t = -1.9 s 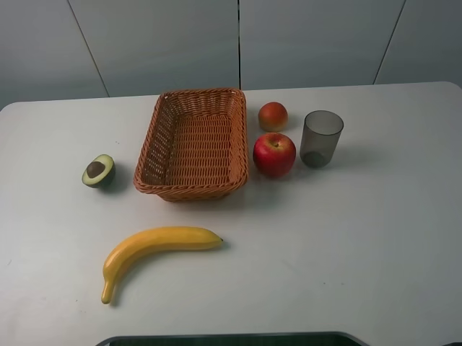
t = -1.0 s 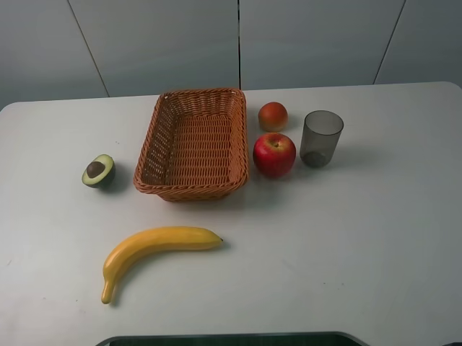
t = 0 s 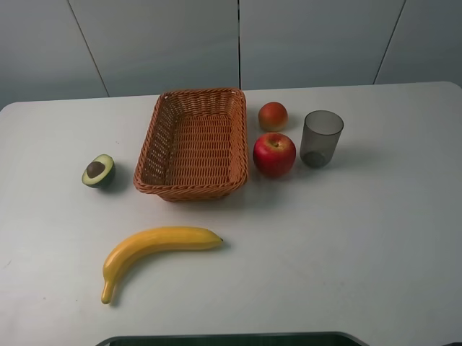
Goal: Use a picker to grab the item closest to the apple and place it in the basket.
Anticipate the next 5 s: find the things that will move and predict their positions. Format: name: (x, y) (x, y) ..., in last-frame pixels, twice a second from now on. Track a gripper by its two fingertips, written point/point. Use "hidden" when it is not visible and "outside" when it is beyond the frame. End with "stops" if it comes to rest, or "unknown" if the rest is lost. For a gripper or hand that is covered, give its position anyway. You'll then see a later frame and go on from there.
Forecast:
translucent gray plastic cup: (320, 138) (320, 138) (320, 138) (320, 138) (320, 138) (322, 138) (323, 136) (325, 135) (327, 121) (291, 112) (248, 106)
black robot gripper: outside outside (354, 164)/(386, 154) (328, 157)/(357, 146) (314, 160)/(340, 148) (313, 167)/(336, 156) (315, 169)/(334, 159) (320, 163)/(334, 153) (323, 149)/(337, 139) (283, 138)/(302, 129) (235, 129)/(261, 121)

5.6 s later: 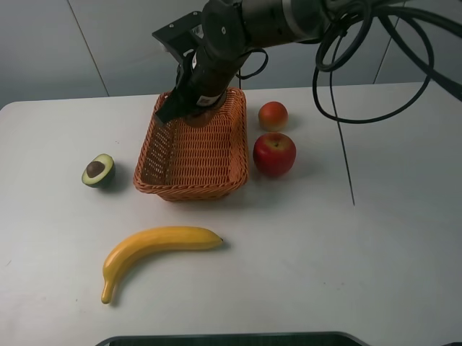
translucent gray plastic cup: (196, 99) (197, 119) (197, 123) stops
black robot gripper: (177, 118)/(212, 112) (179, 133)/(212, 126) (212, 121)/(251, 113) (251, 104)/(299, 94) (291, 86)/(348, 74) (386, 101)/(459, 102) outside outside outside outside outside

